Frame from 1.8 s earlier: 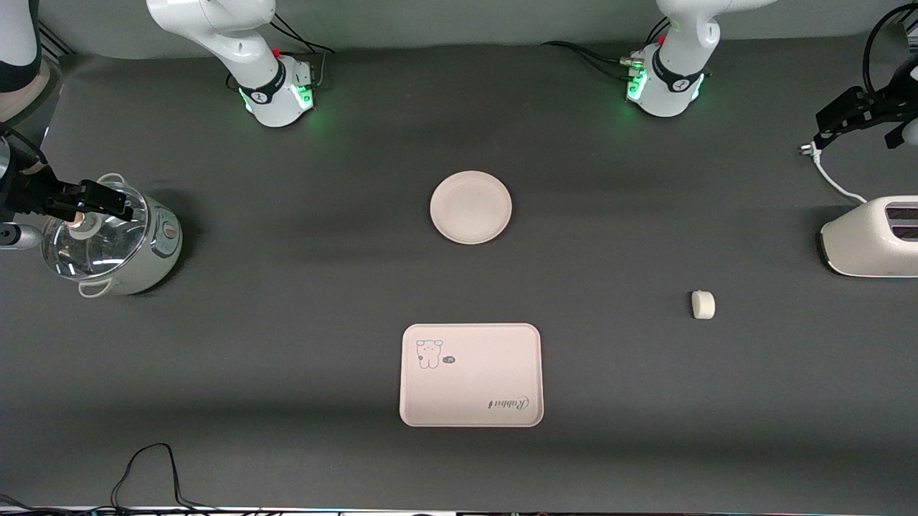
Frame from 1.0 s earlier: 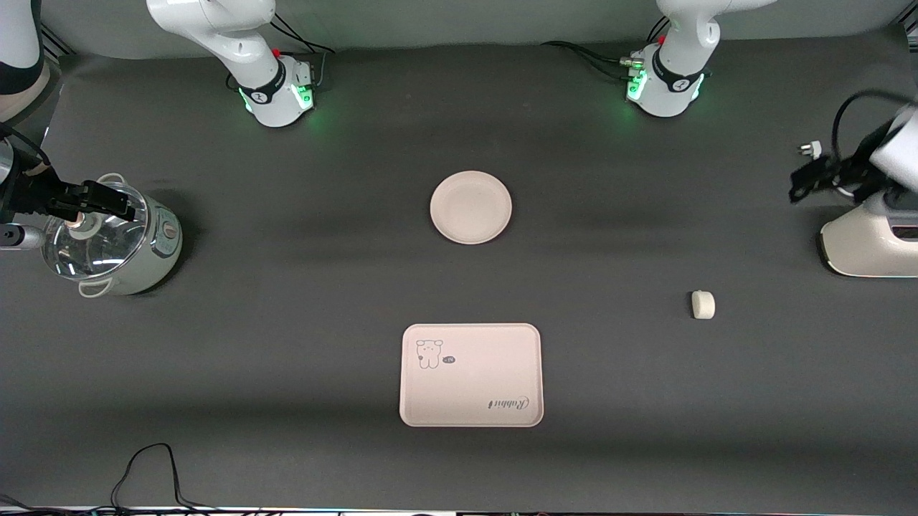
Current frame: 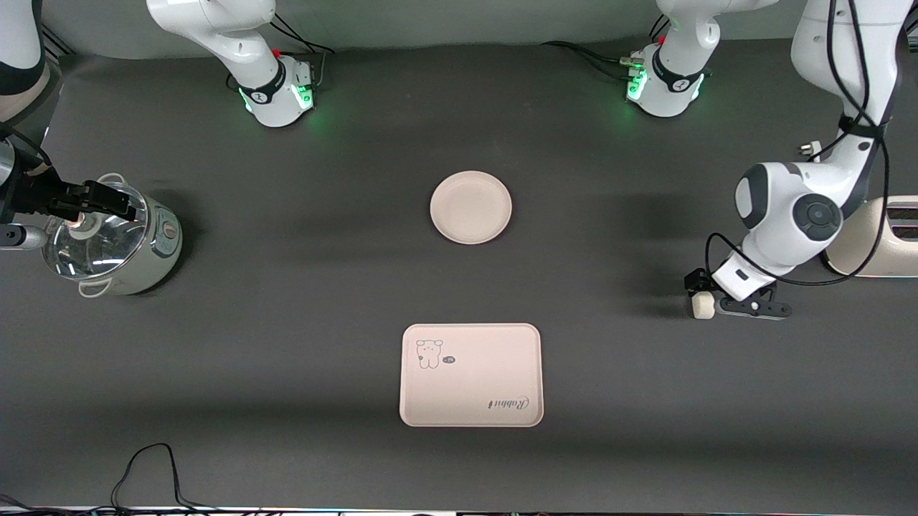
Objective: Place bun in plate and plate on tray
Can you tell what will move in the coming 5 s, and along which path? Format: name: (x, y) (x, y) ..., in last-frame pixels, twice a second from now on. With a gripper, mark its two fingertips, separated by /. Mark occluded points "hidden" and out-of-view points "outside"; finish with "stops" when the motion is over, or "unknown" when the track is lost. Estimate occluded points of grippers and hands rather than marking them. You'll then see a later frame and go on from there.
small white bun: (703, 304) (703, 304) (701, 304) (692, 254) (684, 214) hidden hidden hidden hidden hidden hidden
robot's left gripper: (693, 293)/(734, 297) (686, 302)/(717, 306) (694, 306)/(709, 307) (711, 283)/(726, 284) (657, 196)/(674, 195) (522, 162)/(537, 159) (466, 183)/(479, 180) (463, 203)/(476, 201) (452, 205)/(483, 200) (477, 212)/(517, 203) (593, 220)/(643, 208)
robot's right gripper: (80, 216)/(132, 216) (80, 216)/(132, 216) (80, 216)/(132, 216) (80, 216)/(132, 216) (80, 216)/(132, 216) (80, 216)/(132, 216) (81, 216)/(133, 216) (81, 216)/(133, 216) (81, 216)/(133, 216) (85, 216)/(137, 215) (168, 189)/(221, 187)

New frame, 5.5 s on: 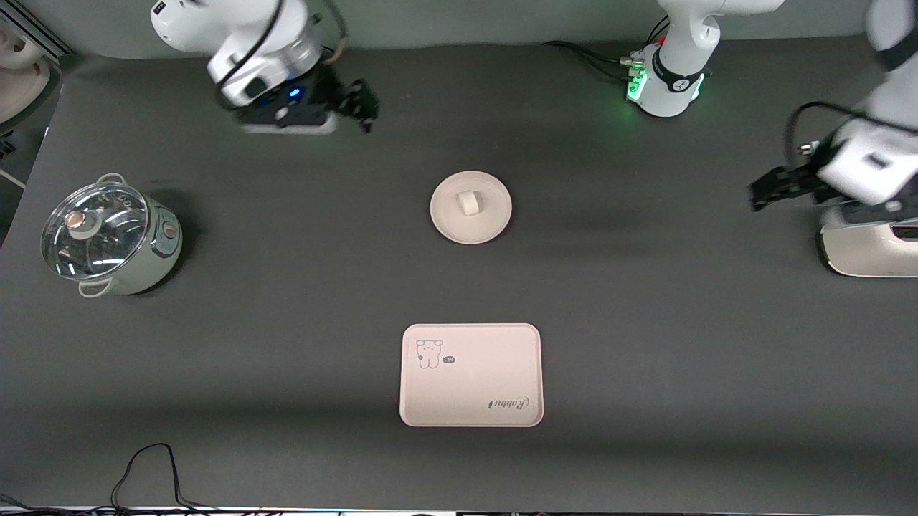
round white plate: (470, 206) (470, 206) (470, 206) (470, 206) (470, 206) (470, 206) (470, 206) (469, 206) (471, 210) (469, 195) (465, 224)
robot's left gripper: (758, 205)/(815, 198) (810, 184)/(870, 180) (801, 181)/(862, 178) (800, 181)/(862, 179) (800, 187)/(863, 187) (800, 187)/(863, 187) (799, 187)/(862, 187) (798, 183)/(861, 185) (801, 180)/(864, 183) stops
robot's right gripper: (316, 127)/(367, 128) (365, 89)/(415, 85) (374, 110)/(419, 104) (387, 142)/(428, 139) (408, 183)/(444, 181) (412, 207)/(445, 204) (415, 210)/(443, 208) (428, 212)/(433, 211) (432, 212)/(434, 211) (424, 194)/(425, 194) (417, 202)/(419, 202)

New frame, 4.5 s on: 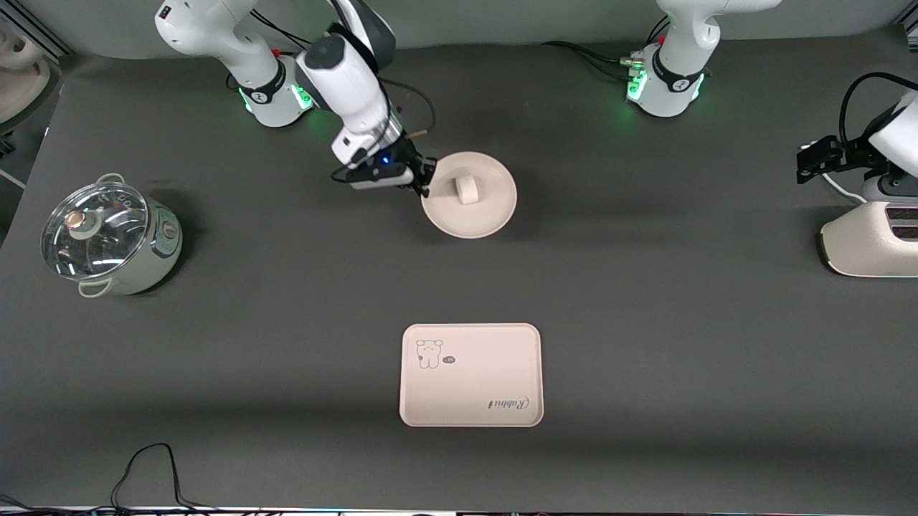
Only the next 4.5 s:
small white bun: (466, 189) (463, 218) (469, 282) (475, 338) (474, 361) (473, 369) stops
round white plate: (469, 195) (465, 224) (470, 289) (477, 347) (475, 371) (473, 379) stops
robot's right gripper: (424, 195)/(426, 194) (418, 202)/(420, 202) (424, 286)/(426, 287) (425, 342)/(427, 342) (431, 361)/(433, 362) (430, 369)/(432, 370) (427, 368)/(441, 371) (392, 347)/(431, 356) (271, 291)/(319, 298) (115, 245)/(166, 247)

